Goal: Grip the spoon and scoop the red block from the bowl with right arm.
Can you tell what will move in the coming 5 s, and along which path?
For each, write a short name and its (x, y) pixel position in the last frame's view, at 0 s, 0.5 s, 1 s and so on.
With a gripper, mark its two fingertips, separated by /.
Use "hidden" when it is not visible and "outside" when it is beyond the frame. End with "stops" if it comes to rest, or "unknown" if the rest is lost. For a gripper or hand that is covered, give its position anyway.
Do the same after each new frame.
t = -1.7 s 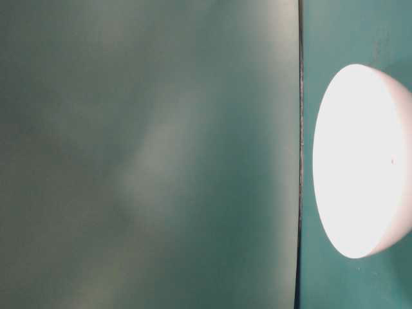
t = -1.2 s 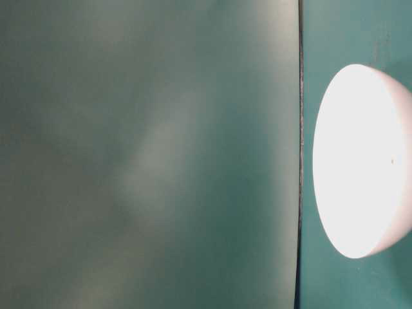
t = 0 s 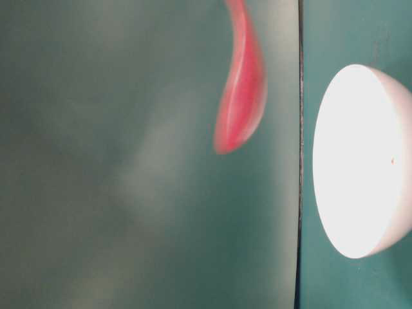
red plastic spoon: (242, 71) (273, 115) (322, 100) (353, 109) (357, 146) (330, 135) (330, 103) (345, 110) (350, 136) (356, 162) (356, 164)
small red block: (399, 162) (399, 162) (399, 162) (396, 175) (393, 183) (397, 169) (399, 160) (394, 175) (385, 200) (376, 224) (370, 220)
robot's right gripper: outside (206, 34)/(225, 45) (260, 60)/(262, 69) (302, 49)/(292, 60) (318, 116)/(305, 119) (279, 86)/(272, 90) (261, 49)/(257, 57) (303, 48)/(292, 57) (314, 88)/(302, 93) (310, 115)/(297, 116) (312, 125)/(298, 126)

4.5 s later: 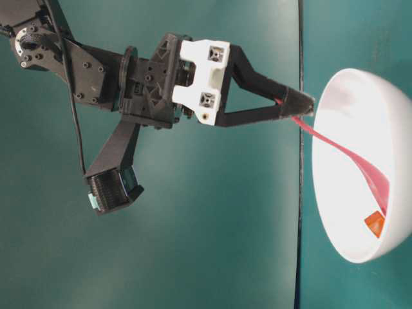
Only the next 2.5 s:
red plastic spoon: (356, 162) (356, 164) (363, 146) (334, 137) (267, 147) (205, 144)
small red block: (377, 224) (370, 220) (375, 192) (341, 191) (269, 199) (208, 189)
robot's right gripper: (310, 115)/(298, 116) (312, 126)/(297, 126) (325, 91)/(309, 95) (322, 62)/(307, 69) (252, 85)/(243, 92) (167, 69)/(165, 79)

